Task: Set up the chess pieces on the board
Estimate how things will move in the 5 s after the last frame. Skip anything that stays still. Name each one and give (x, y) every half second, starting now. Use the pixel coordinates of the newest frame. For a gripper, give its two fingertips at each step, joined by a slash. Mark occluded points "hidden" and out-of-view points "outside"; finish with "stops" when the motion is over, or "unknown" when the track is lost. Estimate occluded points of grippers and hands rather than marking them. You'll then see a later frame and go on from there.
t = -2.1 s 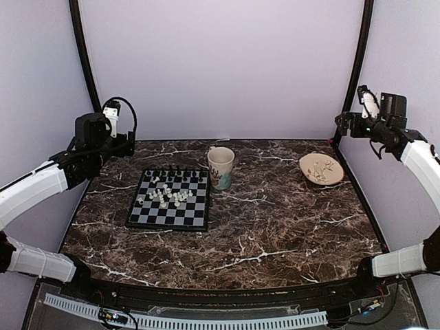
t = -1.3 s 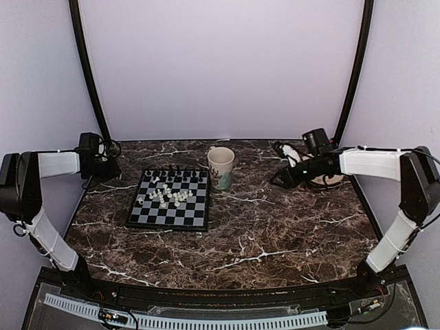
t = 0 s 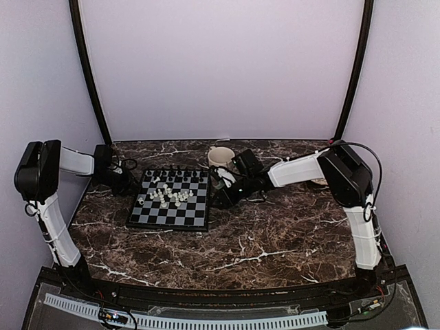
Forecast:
chessboard: (171, 199) (174, 200) (174, 208) (179, 220) (183, 225) (187, 230) (188, 233) stops
small white chess piece: (156, 179) (159, 181) (152, 191) (152, 203) (156, 207) (160, 211) (159, 215) stops
tall white chess piece: (163, 203) (166, 204) (167, 213) (171, 226) (175, 232) (180, 237) (180, 240) stops
tall white chess piece: (167, 189) (169, 190) (168, 200) (172, 212) (177, 218) (182, 223) (182, 226) stops
small white chess piece: (140, 201) (143, 203) (141, 216) (145, 230) (148, 236) (152, 240) (152, 244) stops
robot's left gripper: (138, 191)/(142, 187) (139, 193)/(143, 189) (134, 206)/(136, 204) (135, 219)/(137, 217) (138, 224)/(140, 223) (142, 228)/(143, 227) (132, 220)/(143, 214) (146, 193)/(153, 194) (150, 203)/(155, 206) (152, 214)/(157, 216) (153, 218)/(157, 220)
robot's right gripper: (211, 205)/(218, 200) (208, 204)/(214, 200) (209, 205)/(212, 203) (215, 215)/(218, 213) (223, 226)/(225, 224) (229, 233)/(231, 231) (252, 217)/(256, 212) (282, 173)/(285, 166) (298, 184)/(302, 179) stops

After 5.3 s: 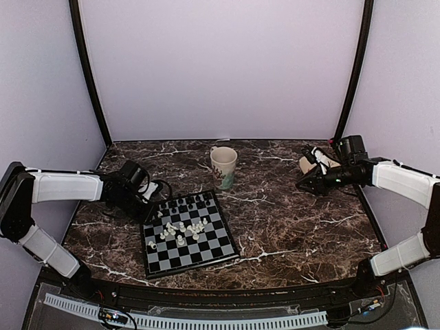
small white chess piece: (159, 215) (159, 215) (159, 215) (159, 215) (159, 215) (171, 204) (183, 202) (188, 209) (186, 212) stops
robot's left gripper: (152, 219)/(158, 221) (153, 215)/(159, 218) (156, 216)/(160, 217) (157, 218)/(161, 220) (158, 219)/(160, 220) (164, 208)/(166, 209) (188, 207)/(189, 208) (195, 214)/(195, 214) stops
robot's right gripper: (297, 185)/(300, 180) (296, 186)/(300, 181) (296, 187)/(299, 182) (296, 188)/(299, 183) (296, 189)/(299, 184) (290, 174)/(293, 168) (234, 186)/(233, 178) (215, 216)/(211, 205) (206, 218)/(202, 206) (202, 216)/(199, 209) (202, 216)/(201, 211)

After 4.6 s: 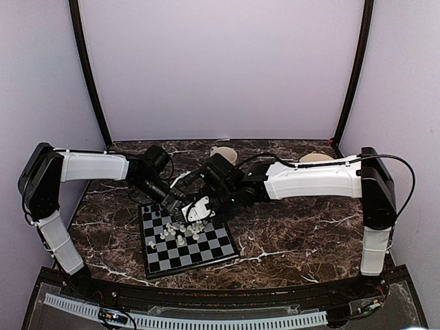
small white chess piece: (183, 214) (182, 212) (212, 189) (218, 183) (215, 184) (213, 190) (208, 188) (178, 236) (157, 259) (153, 263) (153, 264)
robot's left gripper: (195, 217)/(196, 217) (192, 211)/(194, 212) (179, 188)/(183, 194) (202, 180)/(207, 192) (210, 180)/(214, 188) (212, 184)/(214, 188) (207, 184)/(208, 186) (175, 232)/(177, 233) (154, 257)/(157, 258) stops
robot's right gripper: (201, 215)/(199, 210) (205, 216)/(204, 211) (222, 192)/(222, 188) (216, 193)/(216, 191) (215, 194)/(215, 192) (213, 198)/(213, 195) (235, 199)/(235, 189) (269, 199)/(272, 189) stops

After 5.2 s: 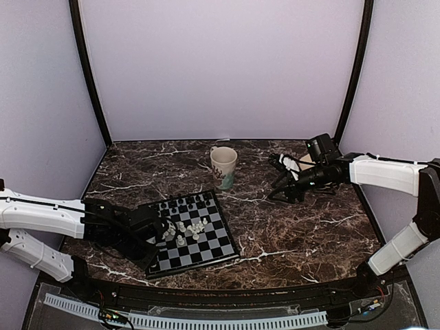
tall white chess piece: (180, 241) (180, 241) (180, 241) (180, 241) (180, 241) (180, 241) (180, 241) (180, 241) (182, 241) (192, 243) (191, 251)
robot's left gripper: (152, 260)/(155, 262) (152, 262)/(156, 264) (151, 262)/(158, 267) (147, 232)/(160, 237) (134, 218)/(146, 219) (135, 205)/(146, 207) (139, 158)/(150, 157) (142, 160)/(152, 159) (142, 159)/(151, 159) (138, 156)/(148, 157) (139, 156)/(148, 157)
robot's right gripper: (269, 197)/(272, 187) (269, 197)/(272, 187) (269, 197)/(272, 187) (269, 198)/(271, 188) (249, 184)/(252, 174) (194, 215)/(195, 206) (181, 236)/(181, 224) (180, 245)/(180, 236) (181, 242)/(181, 238) (187, 235)/(187, 232) (186, 256)/(186, 253)

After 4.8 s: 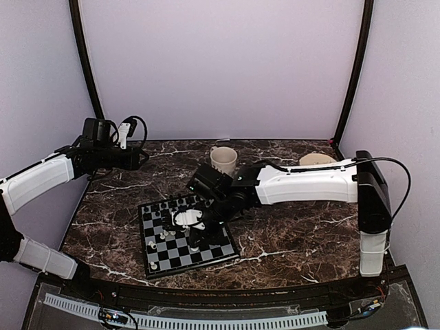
tall white chess piece: (194, 245) (188, 258) (184, 258) stops
tall white chess piece: (182, 227) hidden hidden hidden hidden (182, 227) (182, 227) (182, 227) (188, 222) (196, 247) (196, 255)
robot's right gripper: (192, 246)/(191, 243) (186, 261)/(186, 258) (181, 259)/(181, 256) (182, 261)/(181, 253) (180, 224)/(180, 216) (184, 227)/(186, 215) (180, 226)/(182, 219) (181, 226)/(182, 224) (186, 218)/(186, 215) (200, 254)/(199, 251) (195, 255)/(195, 252)

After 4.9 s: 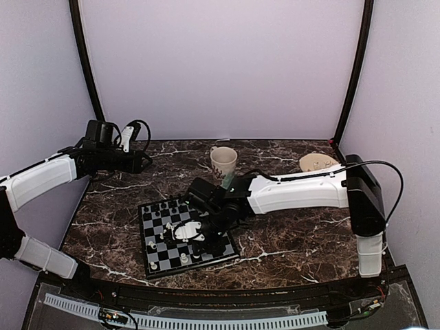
robot's left gripper: (142, 160)/(151, 161) (143, 160)/(152, 162) (143, 160)/(152, 162) (144, 161)/(152, 162) (146, 168)/(154, 169) (135, 194)/(158, 199) (126, 210)/(142, 210) (135, 234)/(145, 230) (145, 244)/(155, 239) (150, 245)/(160, 241) (153, 242)/(162, 239)
robot's right gripper: (195, 254)/(195, 251) (196, 257)/(195, 254) (195, 257)/(194, 252) (196, 259)/(194, 249) (221, 236)/(221, 226) (248, 229)/(249, 220) (245, 222)/(247, 212) stops

